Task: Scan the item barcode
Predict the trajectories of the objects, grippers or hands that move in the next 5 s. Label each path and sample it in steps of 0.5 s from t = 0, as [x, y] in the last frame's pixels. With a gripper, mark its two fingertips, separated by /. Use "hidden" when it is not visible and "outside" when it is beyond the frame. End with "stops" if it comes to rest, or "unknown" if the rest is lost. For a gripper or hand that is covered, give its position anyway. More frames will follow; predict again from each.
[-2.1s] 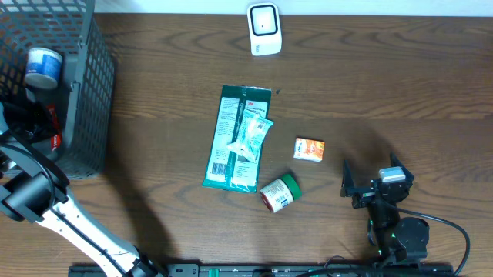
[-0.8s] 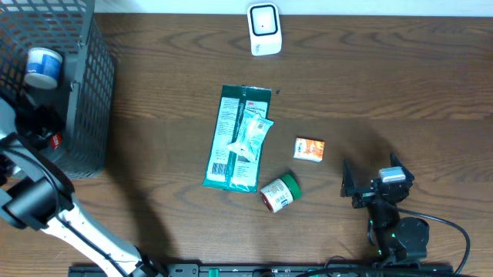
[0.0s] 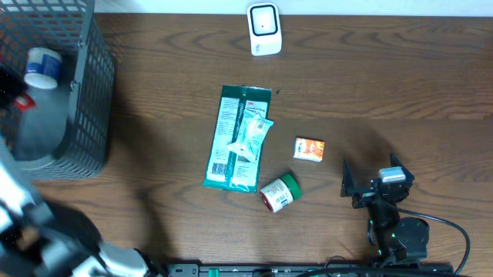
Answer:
red stick sachet: [14, 86] [150, 77] [221, 95] [260, 127] [289, 150] stops
robot's left gripper: [13, 82]/[14, 81] [149, 68]/[150, 67] [261, 119]/[262, 119] [261, 129]/[272, 119] [222, 77]/[249, 78] [54, 2]/outside outside [28, 51]/[62, 39] [25, 50]/[58, 40] [31, 74]/[61, 63] [34, 71]/[63, 60]

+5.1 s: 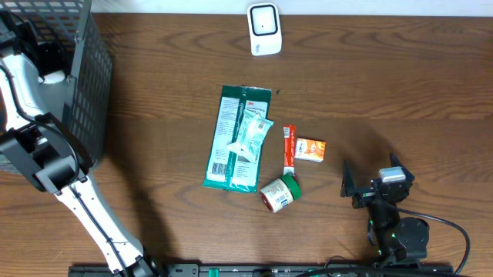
white tub with blue label: [49, 65] [47, 60] [37, 61] [46, 76] [136, 124] [192, 152] [197, 151] [195, 154] [185, 155] [177, 156] [183, 157]
robot's left gripper: [34, 71]/[63, 60] [40, 75]/[64, 66] outside/[11, 23] [49, 101]/[85, 83] [154, 142]/[185, 140] [175, 159]/[203, 157] [185, 159]/[211, 154] [185, 157]/[215, 152] [174, 155]/[206, 151] [159, 152]/[192, 150] [160, 160]/[190, 158]

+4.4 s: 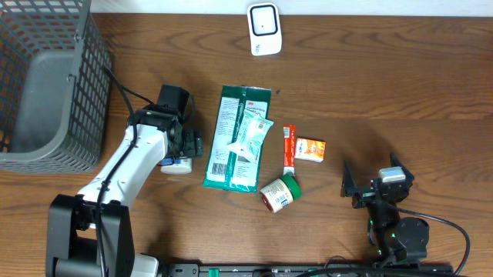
white tub with blue label: [176, 156] [182, 157] [187, 157] [208, 158] [235, 162] [239, 169] [242, 175] stops
robot's left gripper: [160, 153]/[193, 151] [159, 160]/[190, 158] [172, 162]/[201, 159] [175, 157]/[205, 153] [224, 169]/[252, 172] [225, 172]/[258, 177] [227, 163]/[260, 168] [198, 136]/[236, 137] [144, 107]/[185, 97] stops
robot's right gripper: [346, 161]/[388, 154] [346, 161]/[388, 154] [346, 161]/[388, 154] [346, 161]/[388, 154] [346, 161]/[388, 154] [346, 161]/[388, 154] [346, 161]/[388, 154] [346, 161]/[388, 154] [345, 161]/[387, 154] [342, 161]/[385, 149] [348, 138]/[393, 123]

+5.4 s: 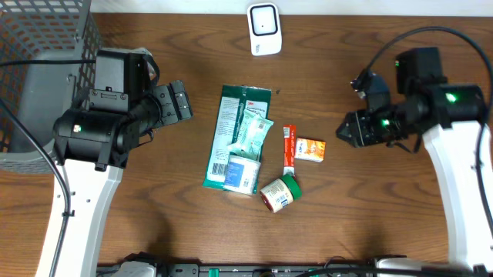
small orange box: [310, 149] [310, 149] [309, 149] [322, 133] [326, 123] [328, 115] [329, 121] [326, 126] hidden hidden [323, 137]
robot's right gripper: [340, 133]/[351, 131] [325, 138]/[339, 137] [315, 147]/[323, 145] [328, 135]/[328, 135] [344, 115]/[344, 115] [333, 125]/[333, 125] [335, 124]/[335, 124] [319, 132]/[335, 133] [310, 132]/[333, 131] [303, 144]/[330, 140] [332, 112]/[368, 110]

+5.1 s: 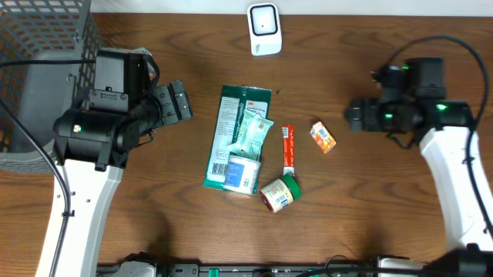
small orange box: [323, 137] [323, 137] [323, 137] [323, 137] [314, 137] [307, 137] [303, 136] [308, 127] [318, 112] [328, 96] [344, 72]
robot's right gripper: [345, 114]/[376, 114] [350, 139]/[350, 139] [346, 137]/[349, 138] [344, 142]/[345, 142] [326, 144]/[326, 144] [304, 131]/[308, 131] [306, 138]/[317, 141] [306, 134]/[320, 139] [305, 135]/[307, 136] [324, 114]/[324, 114] [359, 43]/[359, 43]

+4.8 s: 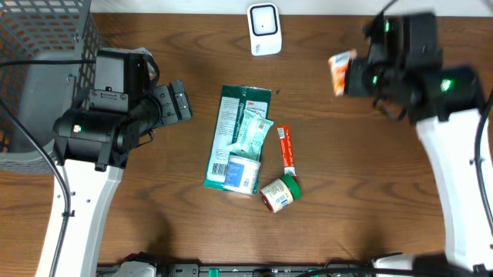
small orange box: [344, 72] hidden hidden hidden [264, 4] hidden hidden hidden [416, 128] [415, 134] [415, 141]
robot's right gripper: [353, 71]/[353, 71] [336, 0]/[336, 0] [285, 19]/[285, 19] [280, 8]/[280, 8] [270, 16]/[270, 16] [272, 23]/[272, 23] [330, 5]/[330, 5] [443, 63]/[443, 63] [421, 124]/[423, 125] [401, 132]/[433, 145] [402, 129]/[438, 142]

